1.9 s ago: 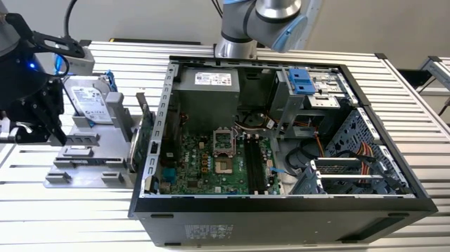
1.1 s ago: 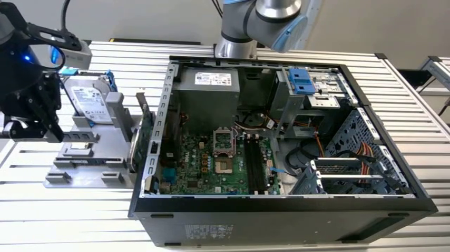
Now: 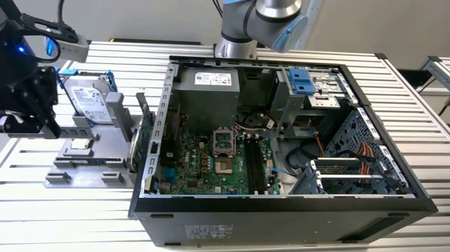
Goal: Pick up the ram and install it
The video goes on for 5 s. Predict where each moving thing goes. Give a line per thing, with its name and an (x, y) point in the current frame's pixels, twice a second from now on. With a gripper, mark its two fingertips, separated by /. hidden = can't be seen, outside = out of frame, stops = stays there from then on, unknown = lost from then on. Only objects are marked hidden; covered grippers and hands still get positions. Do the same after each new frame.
RAM stick: (51, 132) (49, 131) (47, 129) (45, 126) (43, 124) (42, 121) (40, 119) (37, 116) (35, 114) stops
gripper: (54, 134)/(54, 134) (52, 132)/(52, 132) (51, 130)/(51, 130) (49, 128)/(49, 128) (47, 126)/(47, 126) (46, 123)/(46, 123) (43, 121)/(43, 121) (41, 118)/(41, 118) stops

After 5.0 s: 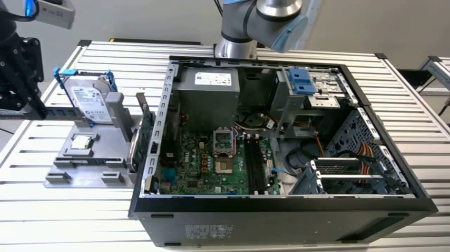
RAM stick: (34, 113) (37, 113) (41, 114) (46, 114) (50, 114) (53, 114) (54, 114) (56, 114) (58, 114) (61, 114) (65, 114)
gripper: (40, 115)/(40, 115) (43, 115)/(43, 115) (47, 115)/(47, 115) (52, 115)/(52, 115) (56, 115)/(56, 115) (59, 115)/(59, 115) (61, 115)/(61, 115) (62, 115)/(62, 115) (63, 115)/(63, 115) (66, 116)/(66, 116) (70, 116)/(70, 116)

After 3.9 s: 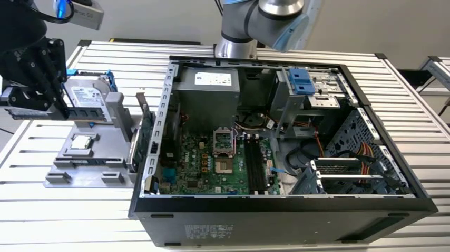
RAM stick: (57, 114) (60, 114) (64, 114) (68, 114) (71, 114) (75, 114) (79, 114) (83, 114) (86, 114) (91, 114) (96, 114)
gripper: (62, 115)/(62, 115) (66, 116)/(66, 116) (69, 116)/(69, 116) (73, 116)/(73, 116) (77, 116)/(77, 116) (80, 116)/(80, 116) (84, 116)/(84, 116) (88, 116)/(88, 116) (92, 116)/(92, 116) (96, 116)/(96, 116) (100, 116)/(100, 116)

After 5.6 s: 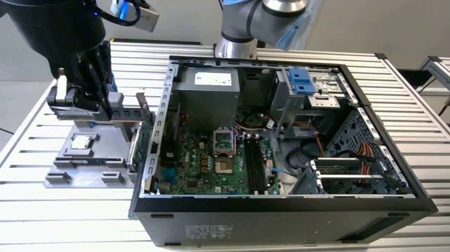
RAM stick: (102, 114) (106, 114) (110, 114) (114, 114) (117, 114) (122, 114) (126, 114) (130, 114) (136, 114) (142, 114) (148, 114)
gripper: (106, 116)/(106, 116) (111, 116)/(111, 116) (115, 116)/(115, 116) (119, 116)/(119, 116) (123, 116)/(123, 116) (127, 116)/(127, 116) (131, 116)/(131, 116) (136, 116)/(136, 116) (142, 117)/(142, 117) (147, 117)/(147, 117) (153, 117)/(153, 117)

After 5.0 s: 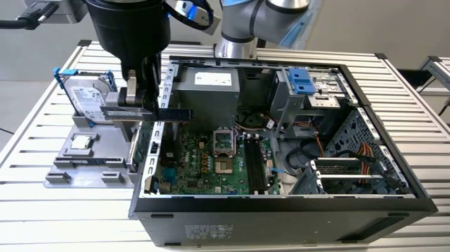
RAM stick: (148, 114) (154, 114) (160, 114) (167, 114) (173, 114) (180, 114) (187, 114) (193, 114) (200, 114) (206, 114) (212, 115)
gripper: (153, 117)/(153, 117) (159, 117)/(159, 117) (165, 117)/(165, 117) (171, 117)/(171, 117) (177, 117)/(177, 117) (184, 117)/(184, 117) (191, 117)/(191, 117) (198, 117)/(198, 117) (204, 117)/(204, 117) (210, 117)/(210, 117) (215, 117)/(215, 117)

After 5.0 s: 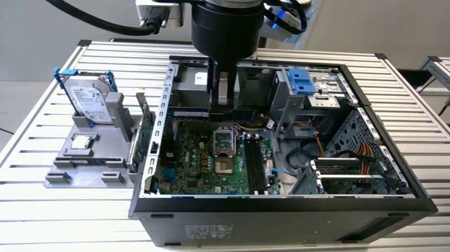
RAM stick: (212, 115) (217, 115) (223, 115) (227, 115) (231, 115) (236, 115) (240, 115) (244, 115) (247, 115) (250, 115) (255, 115)
gripper: (215, 117)/(215, 117) (221, 118)/(221, 118) (226, 118)/(226, 118) (231, 118)/(231, 118) (235, 118)/(235, 118) (239, 118)/(239, 118) (243, 118)/(243, 118) (246, 118)/(246, 118) (250, 118)/(250, 118) (252, 118)/(252, 118) (257, 118)/(257, 118)

